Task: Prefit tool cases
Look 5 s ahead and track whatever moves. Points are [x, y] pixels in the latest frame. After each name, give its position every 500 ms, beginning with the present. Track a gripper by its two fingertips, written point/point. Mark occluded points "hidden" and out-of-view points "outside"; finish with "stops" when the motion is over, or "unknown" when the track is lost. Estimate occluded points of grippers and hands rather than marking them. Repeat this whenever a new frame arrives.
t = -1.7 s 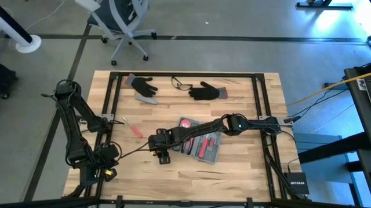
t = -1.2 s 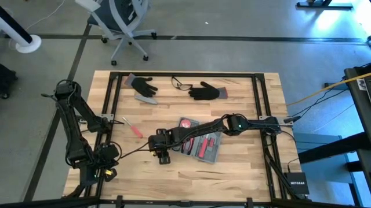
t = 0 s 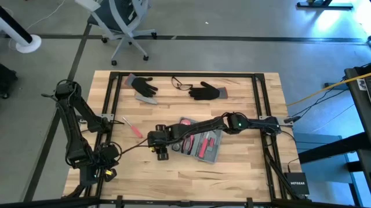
robot's right gripper: [156, 149]/[156, 141] [159, 143]/[159, 135] [171, 146]/[171, 139] [183, 144]/[182, 136] [191, 145]/[190, 138] [194, 147]/[194, 139] [206, 153]/[206, 145] [207, 159]/[210, 151] [205, 162]/[207, 154] [206, 163]/[208, 154] [205, 161]/[207, 150]

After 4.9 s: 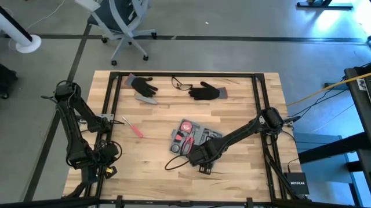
robot's left gripper: [116, 160]/[116, 160] [116, 160]/[116, 160] [141, 156]/[141, 156] [174, 133]/[174, 134] [180, 138]/[180, 138] stops
robot's right gripper: [205, 162]/[208, 152] [207, 155]/[208, 145] [220, 154]/[220, 154] [211, 156]/[211, 156] [207, 156]/[207, 156] [208, 158]/[208, 158] [210, 158]/[210, 158] [205, 160]/[205, 160] [207, 156]/[207, 156] [209, 166]/[209, 166] [210, 157]/[210, 157]

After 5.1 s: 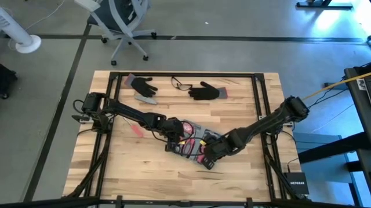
gray tool case with pink tools: [197, 144] [198, 144] [198, 144] [198, 144] [198, 144] [198, 144] [198, 142] [198, 141] [198, 138] [199, 133] [198, 131]
robot's right gripper: [208, 155]/[208, 155] [206, 159]/[206, 159] [203, 162]/[203, 162] [204, 158]/[204, 158] [207, 153]/[207, 153] [207, 162]/[207, 162] [209, 157]/[209, 157] [210, 155]/[210, 155] [213, 145]/[213, 145] [213, 138]/[213, 138] [216, 142]/[216, 142]

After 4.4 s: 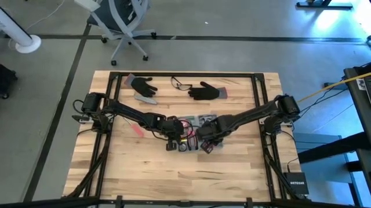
robot's right gripper: [214, 140]/[214, 140] [215, 143]/[215, 143] [211, 138]/[211, 138] [214, 142]/[214, 142] [216, 132]/[216, 132] [214, 139]/[214, 139] [214, 127]/[214, 127] [206, 134]/[206, 134] [206, 132]/[206, 132] [214, 140]/[214, 140] [209, 137]/[209, 137]

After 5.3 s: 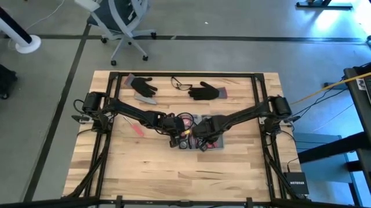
robot's right gripper: [211, 141]/[211, 141] [214, 142]/[214, 142] [224, 144]/[224, 144] [217, 144]/[217, 144] [216, 145]/[216, 145] [213, 146]/[215, 143] [211, 143]/[214, 140] [213, 142]/[214, 141] [216, 139]/[216, 139] [217, 139]/[217, 139] [214, 140]/[214, 140]

